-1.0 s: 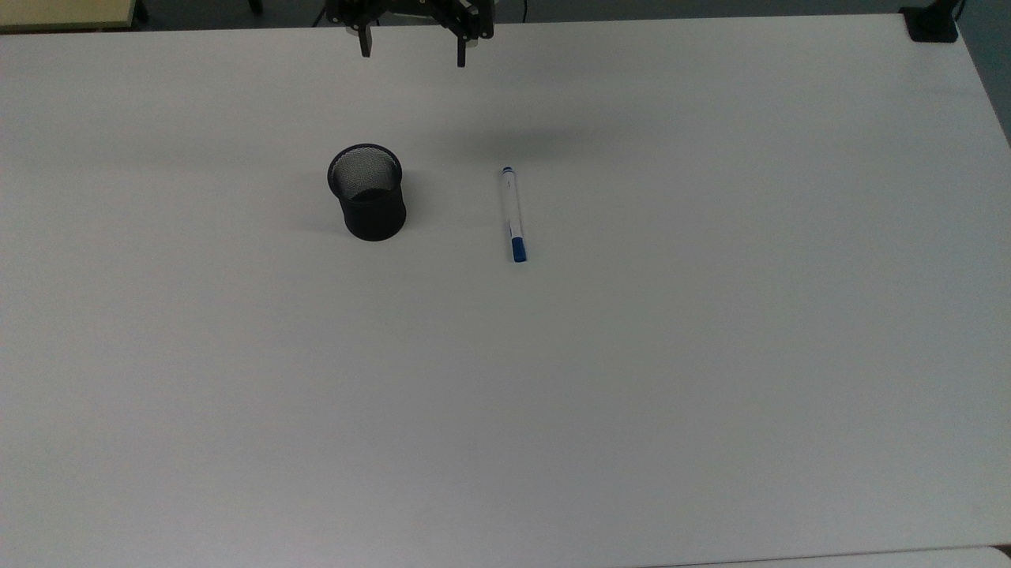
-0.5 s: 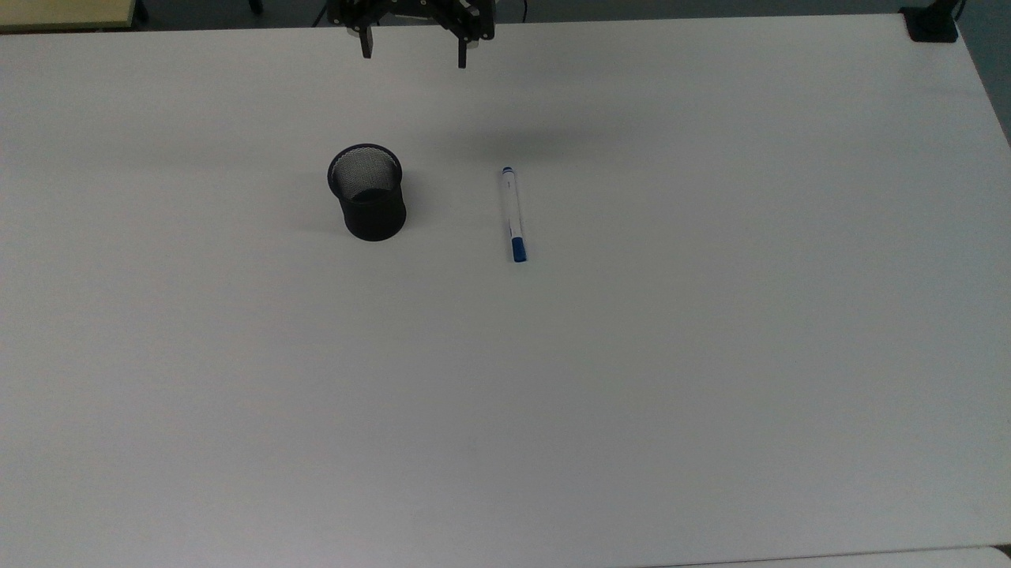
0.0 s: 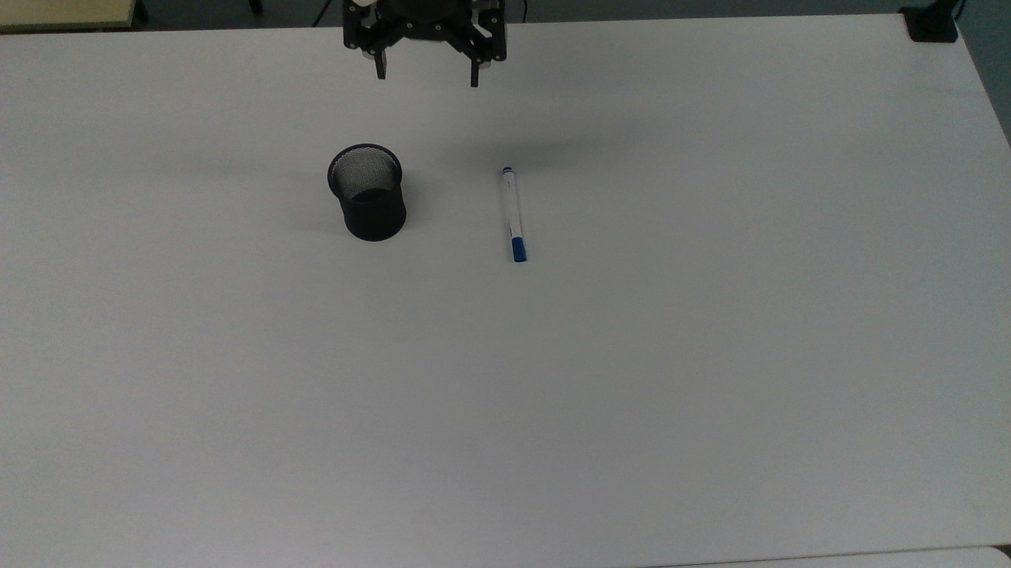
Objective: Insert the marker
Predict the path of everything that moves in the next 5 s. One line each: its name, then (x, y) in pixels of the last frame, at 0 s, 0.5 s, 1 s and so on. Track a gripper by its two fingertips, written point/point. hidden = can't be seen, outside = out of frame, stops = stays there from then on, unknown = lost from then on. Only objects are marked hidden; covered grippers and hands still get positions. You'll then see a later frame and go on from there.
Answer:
white marker with blue cap: (513, 215) (513, 215) (513, 215) (514, 215) (518, 215) (516, 218) (480, 212) (379, 175) (353, 186) (362, 193) (371, 200)
gripper: (386, 73)/(470, 79) (435, 121)/(512, 122) (478, 180)/(543, 175) (508, 221)/(545, 218) (514, 235)/(539, 233) (519, 236)/(530, 236) (476, 230)/(490, 231) (366, 183)/(381, 185) (343, 196)/(356, 198) (339, 193)/(356, 196) (313, 179)/(383, 192)

